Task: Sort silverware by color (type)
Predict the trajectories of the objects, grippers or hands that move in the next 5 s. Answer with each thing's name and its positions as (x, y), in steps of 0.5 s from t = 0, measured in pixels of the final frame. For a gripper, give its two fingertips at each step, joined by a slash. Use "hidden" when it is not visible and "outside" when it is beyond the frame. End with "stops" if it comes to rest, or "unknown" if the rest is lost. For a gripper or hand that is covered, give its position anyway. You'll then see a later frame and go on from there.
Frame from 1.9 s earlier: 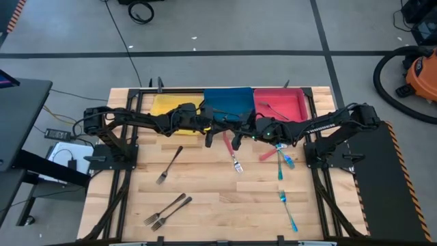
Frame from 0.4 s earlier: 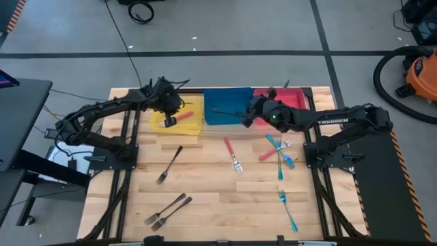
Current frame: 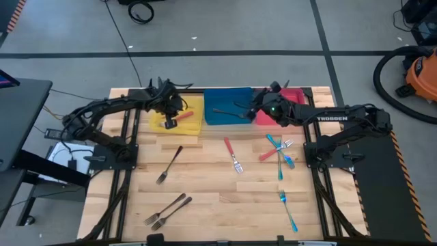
robot's left gripper: (177, 112)/(178, 114) (176, 110)/(177, 112) (174, 106)/(175, 110) (187, 105)/(188, 109) (186, 123)/(186, 127) (185, 133)/(185, 137) (181, 146)/(181, 150) (173, 172)/(174, 176) (171, 193)/(173, 197) (174, 208)/(176, 213) (173, 212)/(175, 216)
robot's right gripper: (248, 93)/(252, 89) (251, 89)/(256, 84) (250, 92)/(255, 87) (258, 110)/(262, 105) (273, 139)/(275, 134) (273, 151)/(274, 147) (272, 169)/(274, 164) (269, 172)/(271, 166) (270, 175)/(271, 170) (273, 183)/(274, 177) (273, 188)/(274, 182)

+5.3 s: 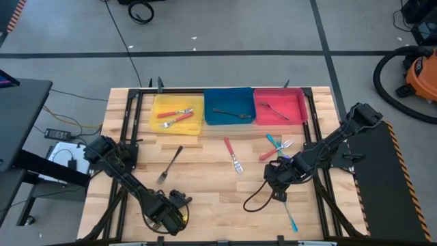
black fork: (171, 214) (175, 215) (191, 191) (209, 149) (217, 118) (216, 97) (219, 96) (223, 101) (227, 105) stops
robot's left gripper: (173, 213)/(174, 214) (177, 215)/(177, 215) (193, 191)/(193, 191) (209, 148)/(209, 148) (219, 116)/(219, 116) (218, 94)/(218, 94) (223, 90)/(223, 90) (227, 95)/(227, 95) (230, 104)/(230, 104) (226, 106)/(226, 107) (225, 108)/(225, 109)
robot's right gripper: (273, 187)/(274, 182) (271, 187)/(272, 181) (263, 183)/(264, 178) (253, 155)/(256, 150) (251, 142)/(254, 136) (256, 118)/(260, 114) (268, 96)/(273, 93) (268, 95)/(273, 91) (266, 98)/(271, 94) (262, 102)/(267, 98) (261, 105)/(265, 100)

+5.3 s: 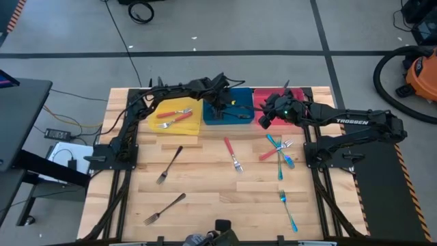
pink-handled fork: (276, 150) (276, 150) (276, 150) (276, 150) (276, 150) (276, 150) (276, 150) hidden hidden (253, 118) (252, 116)
robot's left gripper: (226, 107)/(226, 108) (229, 103)/(229, 104) (228, 100)/(228, 103) (220, 101)/(220, 104) (217, 97)/(217, 101) (217, 96)/(217, 100) (217, 96)/(217, 100) (217, 96)/(217, 100) (212, 96)/(212, 100) (221, 105)/(219, 108) (239, 100)/(237, 103)
robot's right gripper: (260, 106)/(264, 101) (257, 112)/(260, 107) (259, 115)/(262, 110) (269, 140)/(270, 134) (268, 152)/(268, 146) (271, 157)/(271, 152) (272, 156)/(272, 152) (271, 153)/(271, 151) (263, 145)/(263, 145) (252, 124)/(252, 124) (245, 106)/(245, 106)

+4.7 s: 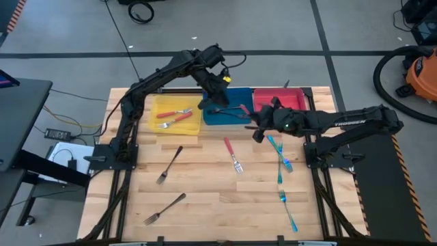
pink-handled fork: (253, 118) (252, 114) (251, 110) (251, 105) (251, 105) hidden hidden hidden (175, 99) (176, 104) (173, 115)
robot's left gripper: (229, 104)/(227, 107) (244, 102)/(242, 106) (247, 102)/(245, 106) (247, 99)/(245, 103) (249, 100)/(248, 102) (248, 100)/(247, 101) (238, 96)/(238, 97) (203, 94)/(203, 96) (183, 90)/(183, 91) (173, 107)/(174, 108) (178, 108)/(179, 111)
robot's right gripper: (249, 115)/(249, 114) (246, 103)/(246, 103) (246, 104)/(246, 104) (246, 104)/(246, 103) (246, 104)/(246, 103) (246, 104)/(247, 102) (245, 105)/(249, 100) (249, 104)/(252, 99) (252, 106)/(255, 101) stops

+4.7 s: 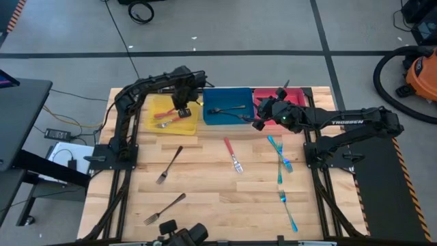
pink-handled fork: (176, 108) (172, 118) (173, 119) (173, 119) (173, 119) (173, 119) hidden hidden hidden hidden hidden
iridescent blue fork: (280, 154) (280, 154) (280, 154) (280, 154) (280, 154) (280, 154) (280, 154) (281, 154) (282, 154) (284, 152) (285, 144)
robot's left gripper: (176, 108)/(177, 109) (179, 109)/(180, 112) (183, 109)/(184, 113) (196, 113)/(196, 118) (196, 125)/(196, 130) (196, 127)/(196, 132) (200, 130)/(200, 135) (209, 128)/(208, 134) (209, 128)/(209, 133) (207, 129)/(207, 135) (205, 129)/(205, 134)
robot's right gripper: (253, 103)/(257, 98) (253, 103)/(257, 98) (253, 104)/(256, 99) (263, 123)/(266, 119) (281, 141)/(284, 138) (280, 152)/(284, 150) (281, 156)/(285, 154) (282, 159)/(285, 156) (284, 160)/(288, 158) (286, 159)/(286, 159) (290, 152)/(290, 152)

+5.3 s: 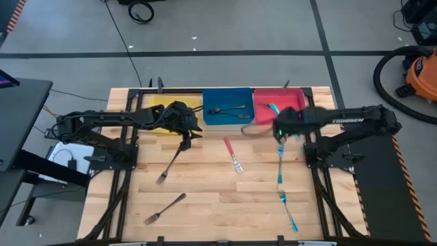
iridescent blue fork: (285, 122) (282, 98) (279, 109) stops
robot's left gripper: (202, 131)/(202, 136) (200, 133)/(200, 138) (194, 136)/(195, 141) (192, 137)/(192, 143) (192, 138)/(193, 143) (203, 135)/(203, 140) (219, 127)/(218, 133) (228, 142)/(225, 147) (234, 152)/(230, 156) stops
robot's right gripper: (289, 127)/(289, 127) (284, 103)/(284, 103) (283, 112)/(283, 111) (282, 114)/(282, 112) (280, 112)/(282, 109) (273, 108)/(276, 104) stops

